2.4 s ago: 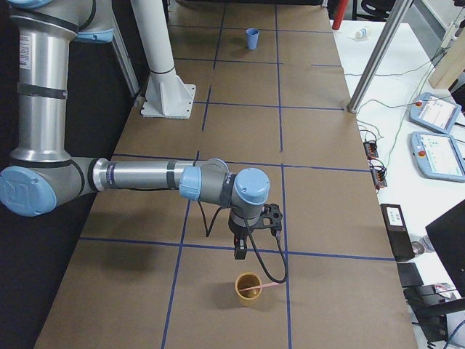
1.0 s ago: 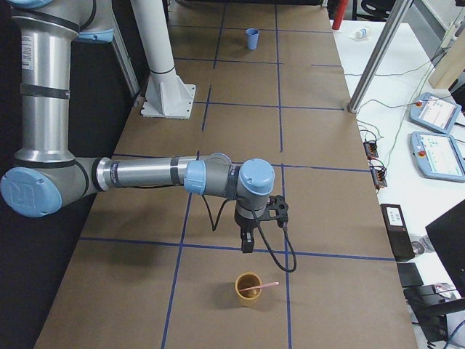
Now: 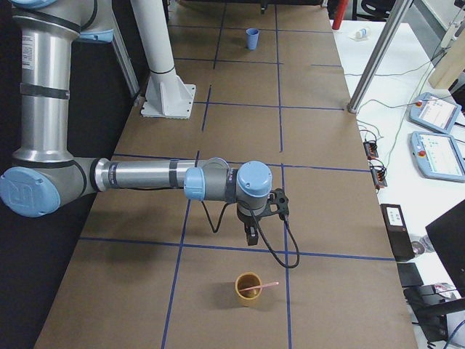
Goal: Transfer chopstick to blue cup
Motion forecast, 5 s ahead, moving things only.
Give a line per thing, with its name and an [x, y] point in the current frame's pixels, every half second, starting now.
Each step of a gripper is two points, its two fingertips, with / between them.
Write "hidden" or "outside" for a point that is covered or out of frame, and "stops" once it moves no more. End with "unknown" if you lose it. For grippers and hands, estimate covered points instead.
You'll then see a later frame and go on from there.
blue cup: [252, 39] [252, 39] [252, 39] [252, 39] [254, 39] [259, 41] [257, 62] [254, 82] [252, 90] [250, 97] [250, 97]
robot's left gripper: [263, 12]/[261, 16] [258, 23]/[256, 28] [253, 28]/[251, 34] [251, 31]/[250, 37] [252, 36]/[252, 37] [259, 38]/[259, 38] [257, 62]/[257, 62] [252, 86]/[252, 86] [248, 93]/[248, 93] [248, 91]/[248, 95] [251, 71]/[251, 80]

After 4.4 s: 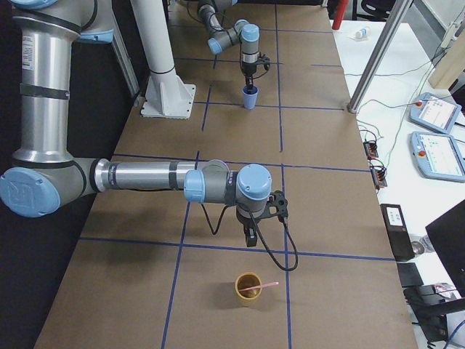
robot's left gripper: [248, 92]/[248, 95] [250, 75]/[251, 84] [258, 47]/[255, 54] [260, 40]/[257, 47] [262, 30]/[259, 36] [262, 0]/[259, 8] outside stops
robot's right gripper: [245, 214]/[249, 240] [246, 214]/[250, 239] [246, 218]/[250, 244] [260, 248]/[264, 277] [266, 266]/[270, 296] [265, 268]/[267, 298] [266, 267]/[267, 297] [267, 268]/[268, 297] [267, 272]/[267, 299] [269, 271]/[269, 296] [276, 273]/[277, 291]

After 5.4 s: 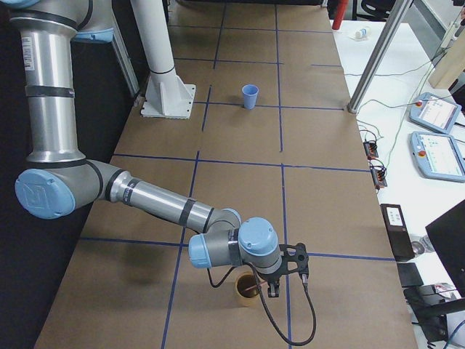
pink chopstick: [262, 284] [265, 274] [269, 264] [274, 233] [278, 181] [283, 129] [277, 105] [270, 81] [265, 74] [260, 83] [257, 88]
robot's right gripper: [276, 277]/[277, 286] [283, 271]/[283, 274] [292, 260]/[292, 263] [300, 229]/[301, 232] [306, 188]/[306, 191] [298, 129]/[298, 131] [285, 87]/[285, 89] [279, 70]/[278, 71] [274, 76]/[273, 77] [269, 83]/[268, 84] [266, 86]/[265, 87]

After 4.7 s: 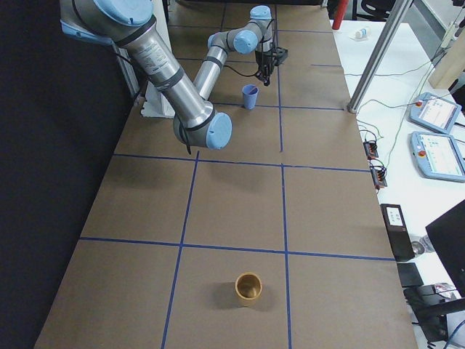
robot's right gripper: [267, 85]/[266, 86] [266, 85]/[263, 88] [268, 79]/[260, 89] [278, 79]/[271, 92] [291, 113]/[291, 129] [278, 168]/[283, 188] [245, 214]/[249, 238] [237, 221]/[240, 245] stops

